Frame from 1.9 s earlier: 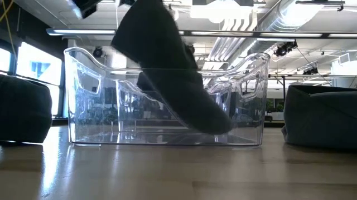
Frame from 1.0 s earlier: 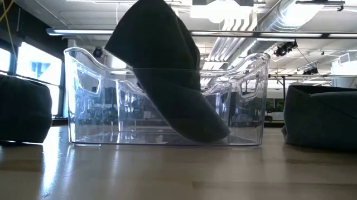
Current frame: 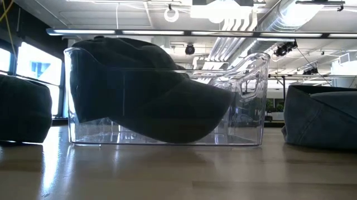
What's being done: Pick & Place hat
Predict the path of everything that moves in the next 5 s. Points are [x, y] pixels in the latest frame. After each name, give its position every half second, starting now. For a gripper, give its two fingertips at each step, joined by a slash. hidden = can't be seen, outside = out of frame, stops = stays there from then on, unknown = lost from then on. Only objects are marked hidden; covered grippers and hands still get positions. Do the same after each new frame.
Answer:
dark green baseball cap: [144, 91] [144, 91] [144, 91] [156, 78] [174, 67] [180, 58] [183, 49] [182, 46] [169, 62] [168, 61] [166, 62]
robot's left gripper: outside outside outside [119, 20]/outside outside outside outside outside [173, 1]/[174, 1] outside outside

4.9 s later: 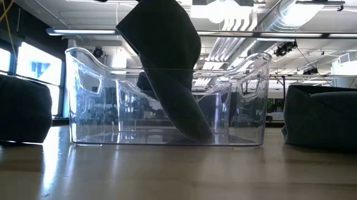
blue-gray baseball cap: [322, 117] [322, 117] [322, 117] [322, 117] [322, 117] [322, 110] [328, 84] [312, 106] [314, 111] [317, 116] [318, 118]
robot's right gripper: outside outside outside outside/[304, 19] outside [349, 120]/[334, 118] [329, 59]/[328, 59] [306, 76]/[305, 76] [313, 72]/[314, 72] [351, 64]/outside [286, 74]/[288, 82]

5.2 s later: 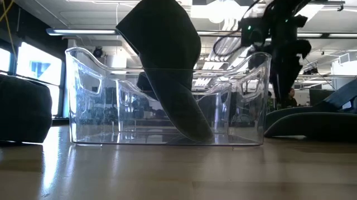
blue-gray baseball cap: [318, 118] [318, 118] [318, 113] [306, 72] [283, 20] [267, 12] [255, 21] [250, 26] [247, 24] [244, 23] [243, 21]
robot's right gripper: [281, 99]/[277, 102] [278, 118]/[273, 122] [273, 116]/[273, 117] [278, 62]/[278, 63] [283, 1]/[283, 1] outside outside outside outside/[272, 1] outside outside

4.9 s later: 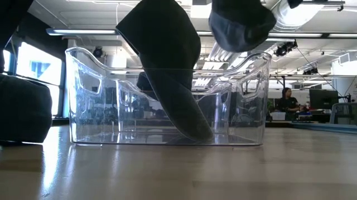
blue-gray baseball cap: [242, 21] [249, 20] [257, 20] [258, 18] [268, 13] [284, 9] [282, 11] [286, 13] [298, 13] [291, 18] [285, 26]
robot's right gripper: outside [241, 20]/[241, 20] [240, 23]/[240, 23] outside [243, 8]/[243, 8] [250, 7]/[250, 7] outside outside outside outside outside

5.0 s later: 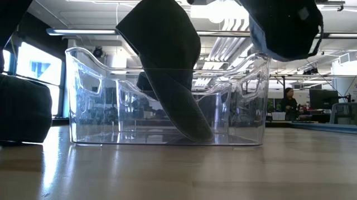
blue-gray baseball cap: [284, 27] [298, 33] [303, 39] [311, 41] [320, 56] [322, 84] [322, 113] [320, 112] [315, 108] stops
robot's left gripper: outside outside [252, 2]/[252, 2] outside [250, 4]/outside outside outside outside outside outside outside
robot's right gripper: outside outside [275, 4]/[273, 11] [274, 7]/[274, 8] [299, 39]/[299, 40] [304, 76]/[304, 77] [301, 106]/[303, 107] [302, 90]/[309, 95] [306, 57]/[311, 62] [296, 41]/[299, 45] [328, 18]/[319, 31]

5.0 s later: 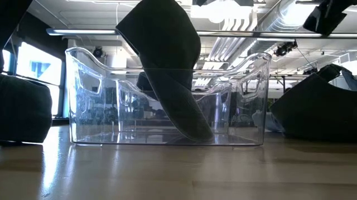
blue-gray baseball cap: [315, 108] [314, 110] [314, 113] [313, 115] [312, 118] [310, 120] [313, 121] [312, 121] [312, 121] [312, 120] [313, 108]
robot's left gripper: outside outside outside outside outside outside [217, 5]/outside [218, 4]/outside [218, 3]/outside [222, 0]/outside outside
robot's right gripper: [328, 18]/[319, 31] [346, 40]/[319, 54] [340, 73]/[333, 75] [327, 65]/[326, 65] [295, 108]/[295, 108] [286, 80]/[291, 82] [322, 119]/[325, 121] [309, 103]/[312, 106] [334, 127]/[325, 126] [325, 133]/[324, 133] [326, 63]/[325, 65]

